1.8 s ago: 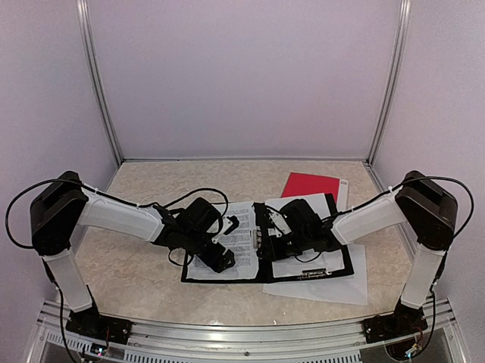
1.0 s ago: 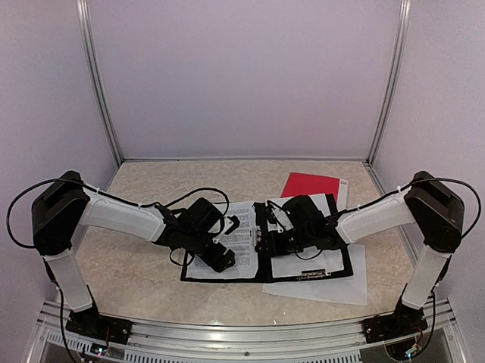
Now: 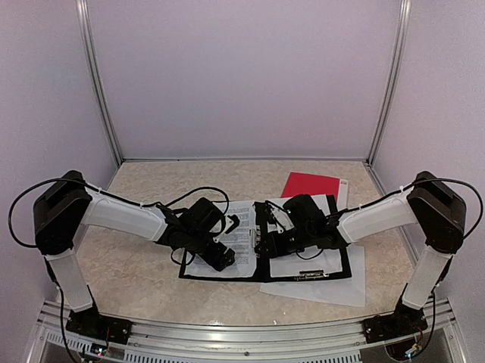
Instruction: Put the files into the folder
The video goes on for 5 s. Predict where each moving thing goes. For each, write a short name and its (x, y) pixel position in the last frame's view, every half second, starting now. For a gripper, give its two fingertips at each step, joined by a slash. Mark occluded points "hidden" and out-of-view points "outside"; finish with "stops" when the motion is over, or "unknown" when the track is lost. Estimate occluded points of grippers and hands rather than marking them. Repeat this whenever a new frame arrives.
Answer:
robot's right gripper: (255, 251)/(262, 250) (255, 258)/(262, 257) (252, 258)/(259, 258) (252, 252)/(258, 253) (252, 251)/(258, 252) (251, 248)/(257, 248) (251, 241)/(258, 242) (251, 231)/(259, 233) (251, 219)/(259, 220) (254, 213)/(263, 209) (261, 217)/(267, 212)

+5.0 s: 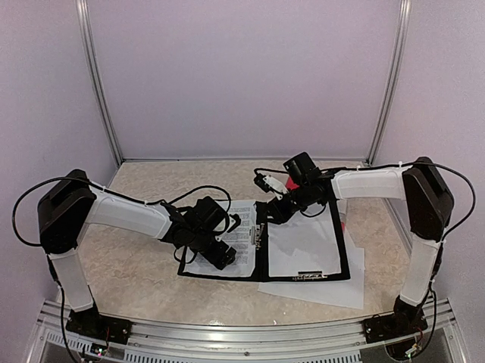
robot's right gripper: (261, 218)/(267, 213) (261, 224)/(265, 220) (261, 224)/(264, 221) (262, 223)/(263, 221) (263, 221)/(263, 221) (260, 220)/(260, 220) (259, 220)/(259, 219) (257, 216)/(261, 209) (261, 221)/(265, 213) (260, 225)/(263, 219) (261, 222)/(261, 221)

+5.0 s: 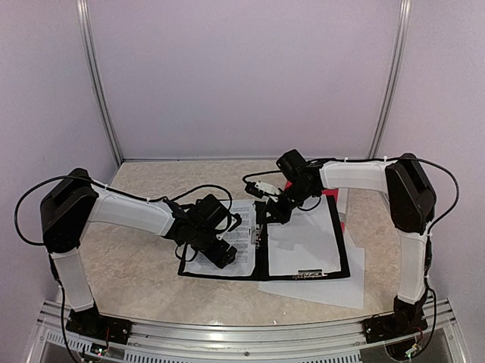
robot's left gripper: (213, 244)/(233, 261) (212, 243)/(234, 261) (219, 237)/(242, 256) (228, 235)/(253, 250) (237, 237)/(254, 246) (239, 236)/(253, 243) (240, 234)/(254, 242) (244, 232)/(253, 238) stops
robot's right gripper: (261, 222)/(262, 221) (260, 221)/(260, 221) (257, 222)/(257, 222) (255, 221)/(255, 221) (254, 220)/(254, 220) stops

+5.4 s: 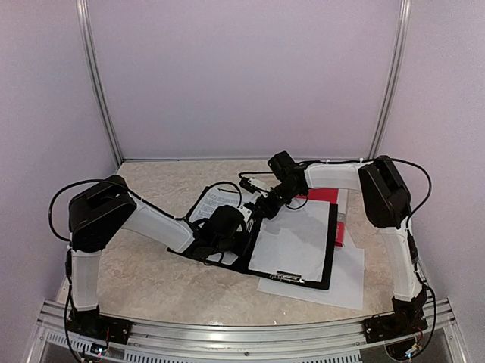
robot's left gripper: (243, 233)/(251, 238) (242, 233)/(250, 238) (241, 233)/(249, 238) (240, 233)/(249, 237) (240, 233)/(249, 237) (241, 233)/(249, 238) (239, 233)/(247, 237) (237, 233)/(246, 238) (233, 220)/(255, 231) (228, 209)/(256, 220) (222, 211)/(250, 221)
robot's right gripper: (252, 218)/(252, 217) (252, 218)/(252, 218) (252, 218)/(252, 218) (253, 220)/(253, 220) (254, 219)/(254, 219) (255, 220)/(255, 220) (258, 221)/(261, 218) (262, 201)/(270, 194) (304, 222)/(321, 217) (311, 242)/(333, 243) (306, 244)/(326, 249)

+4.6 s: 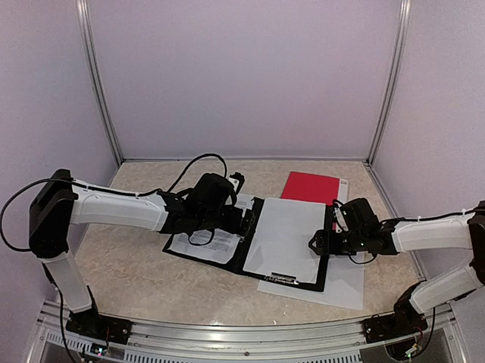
black clip folder: (252, 237) (249, 232) (246, 226) (240, 222) (234, 220) (224, 216) (210, 215) (204, 223) (201, 226) (197, 226) (183, 221)
robot's left gripper: (225, 209)/(254, 219) (221, 212)/(249, 222) (238, 225)/(260, 248) (259, 242)/(275, 273) (260, 229)/(275, 248) (243, 216)/(257, 223) (189, 226)/(206, 226) (144, 247)/(174, 241) (194, 223)/(227, 227) (222, 224)/(249, 232) (191, 217)/(214, 223)
robot's right gripper: (310, 243)/(331, 245) (304, 240)/(322, 246) (297, 209)/(312, 217) (279, 193)/(293, 201) (276, 187)/(289, 194) (274, 178)/(288, 184) (271, 179)/(287, 183) (261, 199)/(278, 201) (275, 202)/(294, 202) (290, 207)/(309, 208) (294, 215)/(314, 217)

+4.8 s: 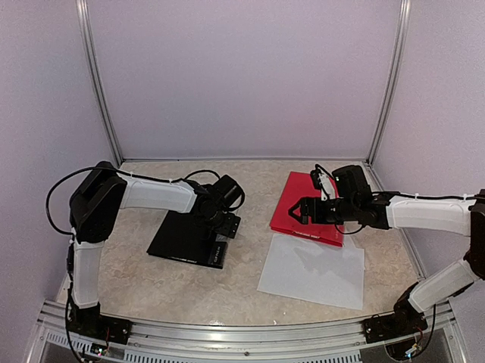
black clip folder: (193, 225) (160, 212) stops
red clip folder: (312, 209) (312, 209) (312, 209) (312, 209) (312, 208) (313, 207) (313, 206) (313, 204) (302, 200) (275, 205) (259, 210)
robot's left gripper: (208, 223)/(232, 231) (172, 210)/(195, 214) (184, 200)/(211, 204) (178, 203)/(206, 205) (179, 204)/(206, 205) (179, 208)/(206, 209) (179, 209)/(207, 211) (179, 211)/(206, 213) (178, 210)/(205, 213) (172, 202)/(200, 204) (175, 201)/(204, 204)
robot's right gripper: (289, 212)/(309, 213) (303, 216)/(325, 216) (285, 231)/(304, 216) (286, 236)/(297, 222) (290, 231)/(296, 223) (289, 228)/(296, 218) (283, 226)/(290, 216) (292, 221)/(293, 219) (289, 196)/(289, 195) (269, 176)/(269, 176) (300, 180)/(301, 180)

